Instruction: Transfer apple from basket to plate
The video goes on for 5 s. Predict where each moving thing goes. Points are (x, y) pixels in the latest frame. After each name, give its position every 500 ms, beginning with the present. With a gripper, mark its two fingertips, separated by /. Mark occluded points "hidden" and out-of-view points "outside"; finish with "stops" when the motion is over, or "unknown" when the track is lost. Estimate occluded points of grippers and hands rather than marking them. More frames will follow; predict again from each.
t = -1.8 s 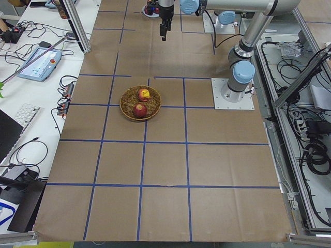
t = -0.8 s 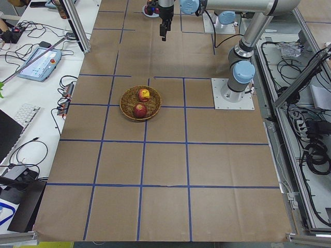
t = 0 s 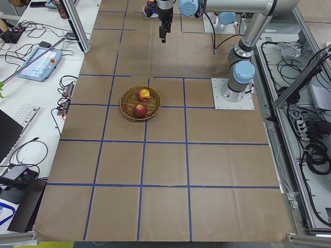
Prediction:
red-yellow apple: (144, 95) (144, 95) (144, 95) (144, 95) (144, 95) (144, 95) (144, 95) (144, 96) (143, 91) (143, 76) (145, 58)
robot's left gripper: (164, 43)/(168, 33) (159, 57)/(165, 47) (144, 73)/(153, 64) (133, 86)/(145, 79) (136, 94)/(147, 87) (139, 96)/(149, 89) (139, 98)/(150, 91) (140, 100)/(150, 93) (140, 96)/(146, 92) (139, 74)/(144, 70) (143, 53)/(146, 49)

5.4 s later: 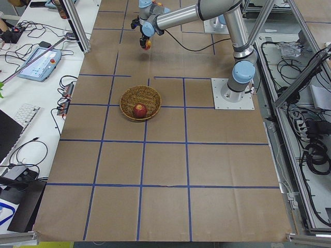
robot's left gripper: (145, 49)/(147, 44) (146, 50)/(149, 46) (148, 52)/(150, 48) (148, 52)/(151, 48) (146, 48)/(150, 41) (150, 38)/(154, 30) (156, 36)/(160, 27) (157, 42)/(160, 33) stops
robot's right gripper: outside outside outside outside outside outside outside (145, 16)/(146, 8) (145, 23)/(146, 15) (145, 38)/(146, 30) (147, 48)/(148, 40)

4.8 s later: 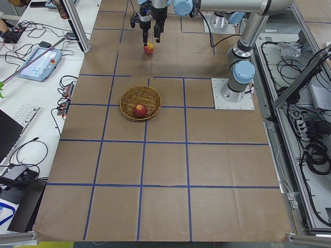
red-yellow apple: (149, 49) (149, 48) (148, 48) (145, 41) (142, 24) (142, 3) hidden hidden hidden hidden hidden
robot's right gripper: (146, 45)/(147, 37) (148, 51)/(149, 43) (148, 52)/(149, 45) (146, 48)/(146, 43) (140, 27)/(141, 22) (143, 4)/outside outside (151, 2)/outside (152, 4)/outside outside outside

